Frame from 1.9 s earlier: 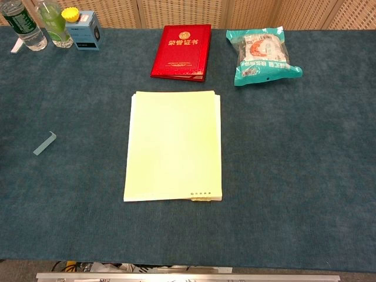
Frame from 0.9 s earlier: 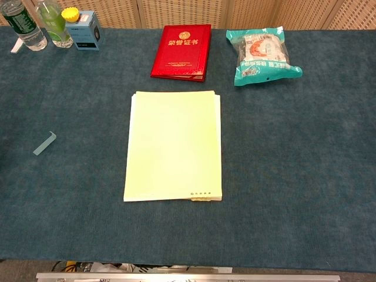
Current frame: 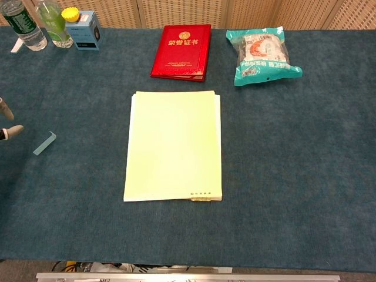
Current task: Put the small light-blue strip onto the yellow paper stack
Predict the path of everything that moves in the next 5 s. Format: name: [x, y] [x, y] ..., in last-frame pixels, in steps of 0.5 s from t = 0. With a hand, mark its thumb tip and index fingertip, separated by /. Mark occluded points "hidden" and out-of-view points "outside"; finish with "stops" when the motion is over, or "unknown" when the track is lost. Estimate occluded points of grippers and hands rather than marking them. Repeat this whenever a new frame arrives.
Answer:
small light-blue strip: [45, 143] [45, 143] [45, 143] [45, 143] [45, 143] [46, 143] [46, 143] [46, 142] [46, 141] [52, 133] [86, 122]
left robot hand: [22, 127]/[12, 119] [38, 134]/[28, 125] [42, 144]/[37, 129] [46, 146]/[39, 134] [51, 149]/[44, 137] [49, 147]/[44, 139] [47, 146]/[43, 141] [47, 145]/[43, 143] [47, 144]/[44, 142] [52, 136]/[50, 134] [87, 124]/[85, 121]

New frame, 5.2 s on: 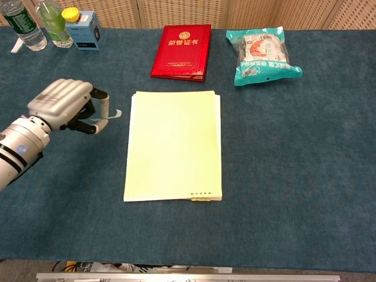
small light-blue strip: [106, 118] [141, 138] [145, 144] [146, 150] [146, 152] [146, 152] [147, 151] [149, 150] [150, 150] stops
left robot hand: [106, 120]/[105, 118] [140, 140]/[139, 137] [144, 146]/[143, 143] [143, 152]/[145, 148] [142, 156]/[147, 151] [144, 158]/[152, 151] [148, 161]/[156, 154] [151, 165]/[159, 157] [152, 167]/[161, 159] [154, 165]/[162, 157] [154, 163]/[162, 155]

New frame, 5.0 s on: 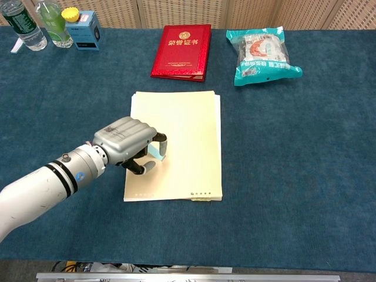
left robot hand: [154, 163]/[162, 155] [156, 166]/[163, 159] [156, 169]/[164, 162] [156, 166]/[163, 158] [159, 163]/[166, 156] [156, 164]/[163, 157] [152, 163]/[159, 156] [147, 164]/[154, 156] [147, 165]/[155, 157] [137, 155]/[145, 146] [74, 113]/[83, 96]

